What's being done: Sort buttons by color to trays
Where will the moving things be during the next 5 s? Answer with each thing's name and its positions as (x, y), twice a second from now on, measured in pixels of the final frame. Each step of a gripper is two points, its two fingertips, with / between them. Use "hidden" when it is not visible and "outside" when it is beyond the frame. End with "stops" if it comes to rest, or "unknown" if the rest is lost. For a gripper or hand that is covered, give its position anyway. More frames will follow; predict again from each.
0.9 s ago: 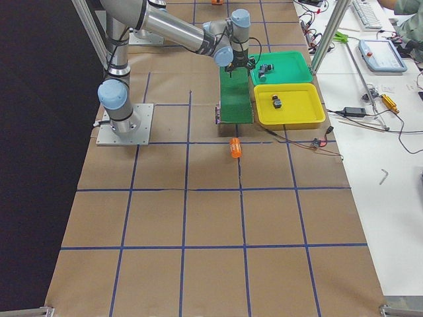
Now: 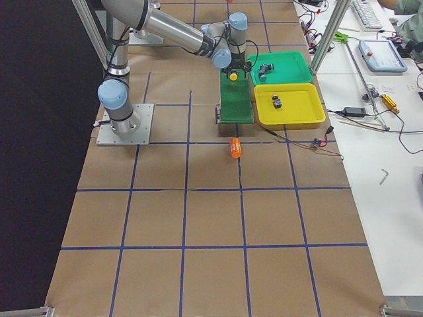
yellow-capped push button: (233, 76) (236, 83) (239, 89) (245, 89) (262, 86) (288, 88) (286, 92) (283, 96) stops
orange cylinder: hidden hidden (227, 22) hidden hidden (230, 33) (230, 39) (231, 45) (231, 51) (231, 56) (232, 62)
robot's left gripper: outside/(224, 2) (232, 7)/(225, 9) (230, 20)/(223, 20) (229, 27)/(222, 26) (234, 22)/(220, 22) (229, 6)/(216, 9) outside outside outside stops
robot's right gripper: (227, 79)/(244, 78) (229, 81)/(243, 81) (235, 91)/(241, 90) (239, 90)/(245, 90) (261, 84)/(267, 83) (284, 90)/(291, 89) (283, 99)/(289, 98) (279, 93)/(292, 92) (268, 71)/(286, 73) (248, 52)/(263, 62) (234, 43)/(238, 56)

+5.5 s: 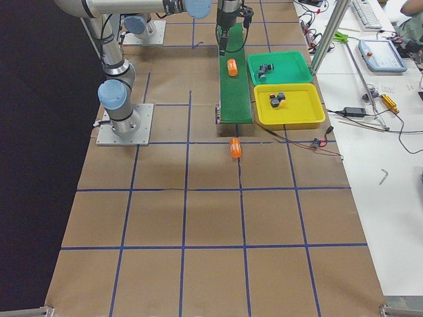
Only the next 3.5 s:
orange cylinder: (232, 67) (233, 74) (233, 80) (234, 87) (234, 93) (235, 100) (235, 111) (235, 122)
robot's right gripper: (224, 42)/(222, 55) (227, 40)/(225, 54) (233, 39)/(232, 53) stops

